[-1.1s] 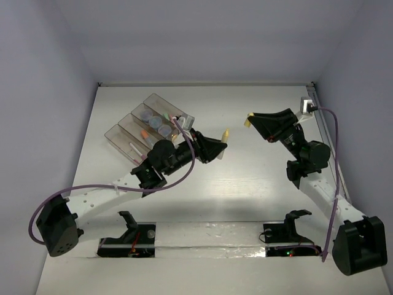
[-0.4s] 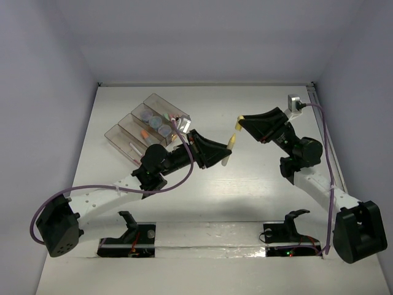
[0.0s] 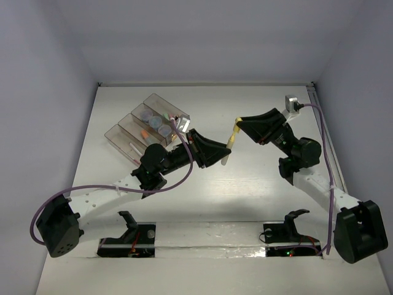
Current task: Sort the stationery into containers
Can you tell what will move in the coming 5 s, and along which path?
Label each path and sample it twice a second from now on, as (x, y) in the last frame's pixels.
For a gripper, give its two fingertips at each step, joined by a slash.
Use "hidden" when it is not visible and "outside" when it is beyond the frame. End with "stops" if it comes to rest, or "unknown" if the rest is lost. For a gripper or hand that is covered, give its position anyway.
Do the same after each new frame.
robot's right gripper: (238, 120)/(237, 118) (238, 120)/(237, 118) (239, 119)/(238, 116) (238, 120)/(237, 118) (237, 121)/(236, 118) (236, 122)/(235, 119) (234, 123)/(233, 120) (236, 125)/(235, 122) (235, 126)/(234, 123) (236, 128)/(235, 125) (230, 129)/(230, 126)

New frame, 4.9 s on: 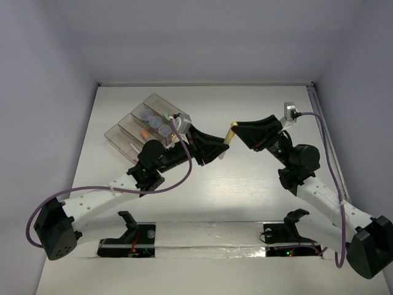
yellow highlighter body: (227, 144) (224, 147) (221, 150) (219, 148) (216, 148) (205, 135) (181, 122) (151, 124) hidden hidden hidden
yellow highlighter cap: (233, 129) (229, 132) (226, 135) (223, 135) (221, 135) (208, 120) (178, 107) (144, 112) hidden hidden hidden
robot's left gripper: (225, 140)/(227, 142) (222, 140)/(224, 143) (221, 144)/(223, 147) (220, 143)/(221, 146) (216, 140)/(218, 143) (214, 133)/(216, 136) (186, 116)/(189, 118) (140, 122)/(143, 119) (138, 128)/(141, 126) (135, 133)/(143, 125) (134, 117)/(147, 104)
robot's right gripper: (231, 128)/(231, 125) (228, 131)/(228, 128) (224, 136)/(223, 132) (220, 138)/(220, 133) (217, 137)/(217, 133) (217, 141)/(218, 132) (223, 156)/(226, 140) (225, 157)/(225, 156) (227, 160)/(228, 159) stops

